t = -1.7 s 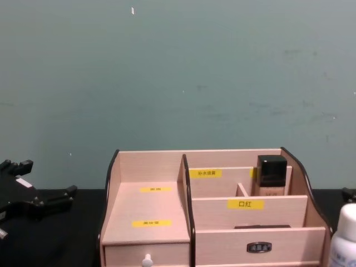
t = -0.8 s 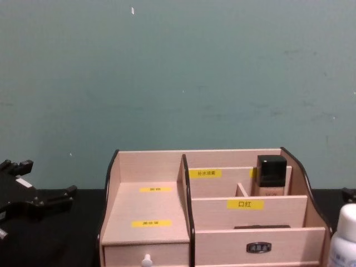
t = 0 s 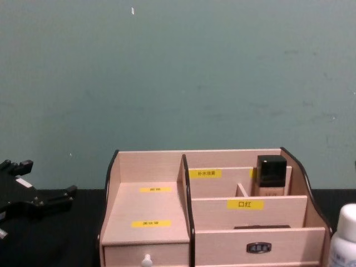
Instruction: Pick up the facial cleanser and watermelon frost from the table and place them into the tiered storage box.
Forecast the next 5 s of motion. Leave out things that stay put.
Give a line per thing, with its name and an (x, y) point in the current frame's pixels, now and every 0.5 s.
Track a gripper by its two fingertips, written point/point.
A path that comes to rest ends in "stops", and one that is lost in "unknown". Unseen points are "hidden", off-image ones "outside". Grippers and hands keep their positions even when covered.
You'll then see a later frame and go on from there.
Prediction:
white spray bottle: (345, 243) (345, 243) (345, 243) (345, 243) (345, 243) (345, 243) (345, 243) (345, 243) (345, 243) (343, 243) (323, 217)
robot's right gripper: outside outside outside outside outside outside outside outside outside (333, 265)/outside (332, 257)/(355, 235)

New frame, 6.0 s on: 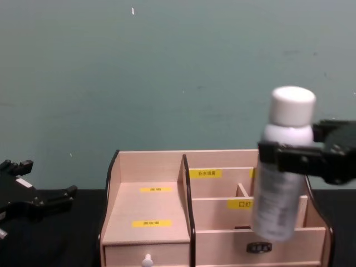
white spray bottle: (283, 164) (259, 148) (239, 139) (229, 140) (223, 144) (221, 155) (221, 169) (220, 177) (221, 179) stops
robot's right gripper: (263, 150)/(289, 132) (237, 128)/(263, 114) (221, 128)/(246, 115) (213, 128)/(237, 116) (207, 131)/(230, 119) (207, 144)/(230, 133) (207, 163)/(230, 151) (207, 166)/(230, 154) (203, 165)/(240, 146) (220, 135)/(259, 113) (280, 201)/(323, 173)

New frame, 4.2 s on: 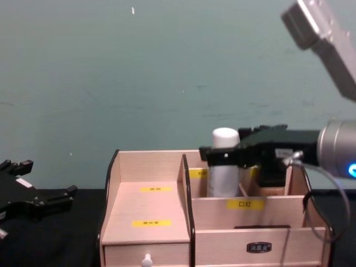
robot's right gripper: (205, 152)/(243, 132) (244, 150)/(285, 128) (298, 254)/(342, 220) outside outside outside outside outside outside outside outside

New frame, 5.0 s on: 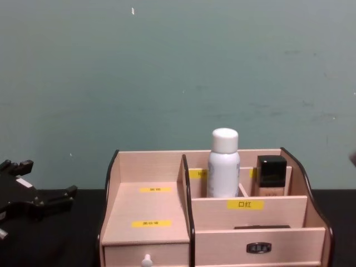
clear jar with blue lid: hidden hidden hidden hidden (276, 265) (273, 260) (246, 241) (215, 220) (177, 193) (152, 194) (148, 193)
robot's right gripper: outside outside outside outside outside outside/(295, 256) (249, 250)/(282, 227) (203, 215)/(238, 195) (164, 188)/(198, 171) (139, 189)/(173, 172) (135, 189)/(168, 173)

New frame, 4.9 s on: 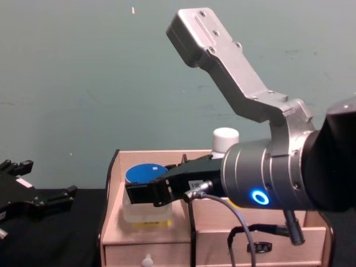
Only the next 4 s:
clear jar with blue lid: (147, 194) (151, 193) (152, 198) stops
robot's right gripper: (134, 189)/(168, 172) (138, 188)/(171, 172) (137, 189)/(172, 172) (132, 188)/(179, 165) (148, 132)/(199, 108) (260, 79)/(317, 60) (339, 114)/outside (339, 181)/outside (339, 177)/outside

